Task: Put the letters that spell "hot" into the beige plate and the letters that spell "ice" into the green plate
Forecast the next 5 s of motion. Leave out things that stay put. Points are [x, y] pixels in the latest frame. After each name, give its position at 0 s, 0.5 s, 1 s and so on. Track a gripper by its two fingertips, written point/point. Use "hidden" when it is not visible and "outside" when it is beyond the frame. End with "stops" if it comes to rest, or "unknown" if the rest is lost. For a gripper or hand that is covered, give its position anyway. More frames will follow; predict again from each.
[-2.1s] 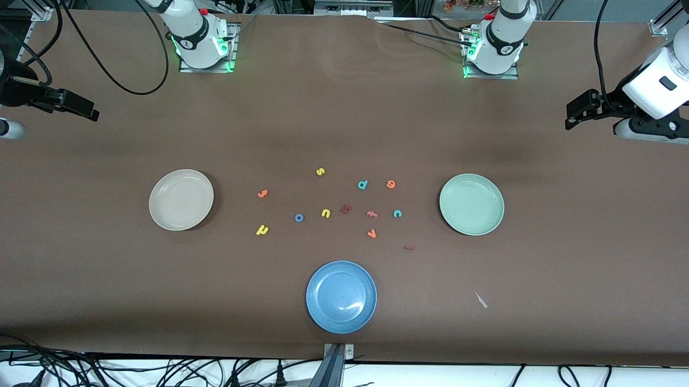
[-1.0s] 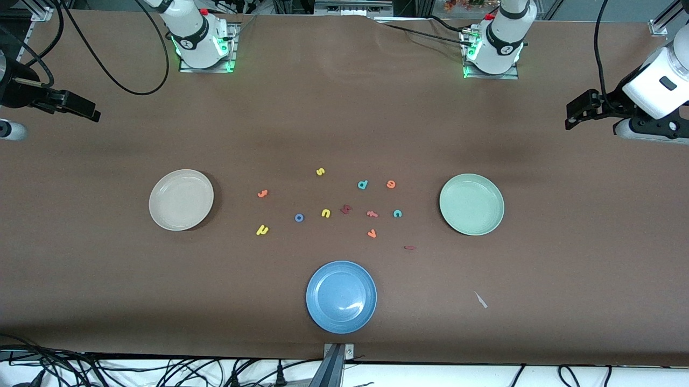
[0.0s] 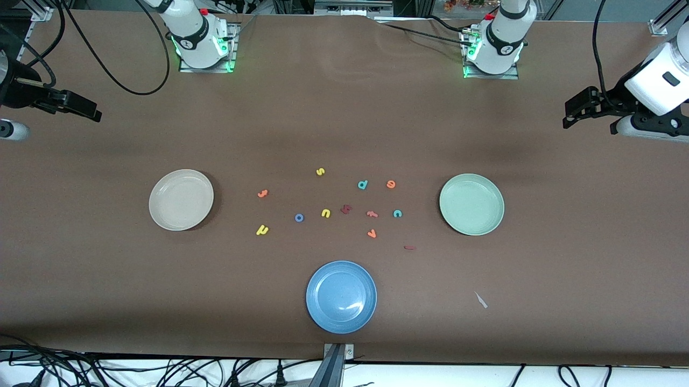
robot's left gripper: [565, 124]/[609, 129] [563, 125]/[606, 130] [560, 130]/[601, 136] [563, 138]/[605, 142] [560, 143]/[603, 147] [561, 144]/[603, 147] [562, 144]/[604, 147] [564, 144]/[607, 148] [564, 144]/[607, 148] [552, 154]/[592, 158] [479, 182]/[513, 190]

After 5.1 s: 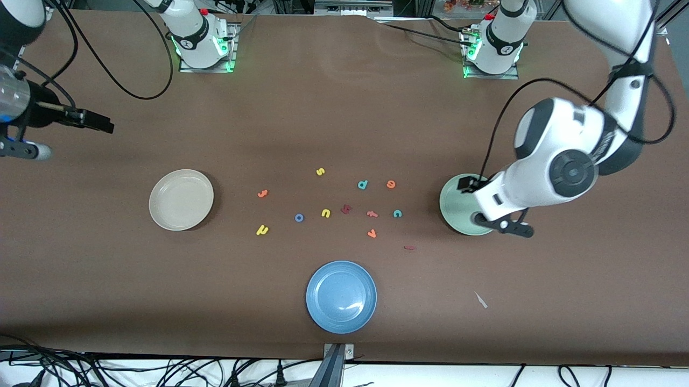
robot's left gripper: [463, 190]/[496, 199] [429, 223]/[457, 237] [424, 231]/[439, 257] [409, 231]/[414, 258] [407, 238]/[411, 257] [405, 238]/[408, 256] [406, 244]/[407, 249] [406, 246]/[406, 248] [421, 234]/[421, 237] [446, 213]/[447, 216] [469, 204]/[469, 208]
robot's right gripper: [73, 122]/[112, 129] [129, 148]/[163, 158] [211, 179]/[235, 200] [250, 189]/[263, 214] [258, 191]/[268, 214] [259, 187]/[268, 208] [261, 190]/[267, 204] [263, 194]/[265, 200] [263, 195]/[266, 200] [237, 192]/[241, 195] [206, 191]/[211, 193]

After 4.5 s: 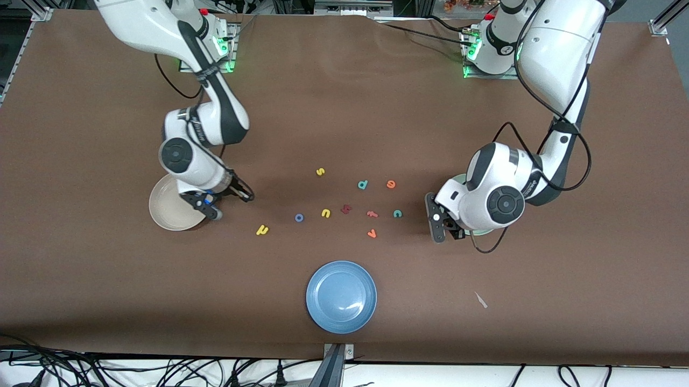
robot's left gripper: [445, 215]/[446, 217] [468, 205]/[469, 208] [466, 190]/[472, 212] [430, 179]/[450, 201] [398, 199]/[426, 210] [386, 213]/[413, 220] [385, 213]/[403, 217] [388, 214]/[406, 217] [388, 211]/[402, 213] [395, 211]/[403, 212] [415, 201]/[423, 202]
robot's right gripper: [240, 192]/[244, 195] [207, 191]/[212, 193] [176, 194]/[183, 196] [180, 196]/[200, 207] [212, 205]/[232, 223] [239, 213]/[262, 228] [246, 219]/[269, 233] [249, 223]/[271, 236] [250, 224]/[270, 235] [255, 229]/[269, 237] [260, 232]/[266, 236]

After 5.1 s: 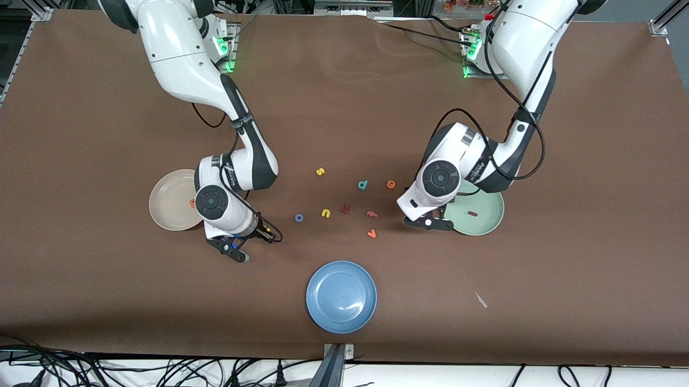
yellow letter h: [264, 226] [255, 226] hidden [191, 191] hidden [191, 191] stops
robot's left gripper: [423, 196]/[431, 197] [452, 191]/[460, 192] [458, 188]/[470, 189] [433, 185]/[462, 186] [399, 191]/[426, 182] [384, 197]/[406, 183] [380, 191]/[396, 178] [383, 186]/[394, 178] [385, 183]/[390, 179] [396, 182]/[402, 177] [449, 187]/[456, 183]
robot's right gripper: [260, 232]/[266, 236] [242, 222]/[249, 225] [194, 198]/[201, 199] [179, 191]/[191, 191] [204, 188]/[230, 195] [247, 195]/[272, 208] [277, 209]/[301, 222] [284, 209]/[308, 220] [286, 210]/[306, 219] [294, 214]/[306, 219] [296, 215]/[304, 219]

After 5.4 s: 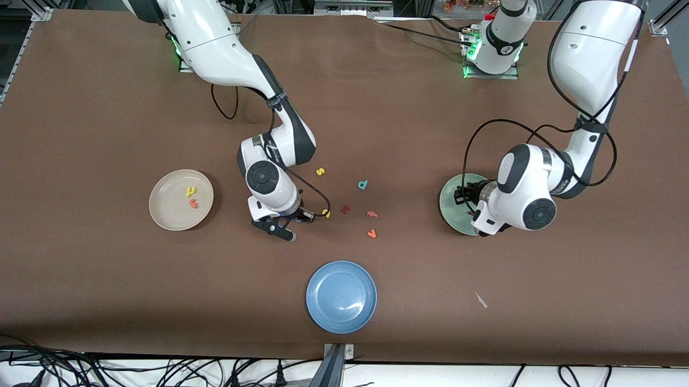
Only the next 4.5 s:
blue letter o: [299, 217] hidden hidden hidden hidden [196, 196] stops
robot's left gripper: [458, 187]/[466, 184] [450, 192]/[476, 183] [456, 199]/[486, 192] [497, 213]/[532, 214] [526, 203]/[566, 211] [565, 144]/[610, 152] [571, 135]/[617, 145] [576, 128]/[623, 137] [576, 120]/[620, 129] [571, 126]/[614, 136]
robot's right gripper: [296, 216]/[304, 219] [275, 219]/[283, 221] [216, 203]/[224, 205] [186, 185]/[194, 185] [177, 188]/[202, 191] [175, 180]/[205, 188] [171, 180]/[200, 187] [113, 166]/[148, 167] [77, 131]/[116, 132] [84, 128]/[123, 128]

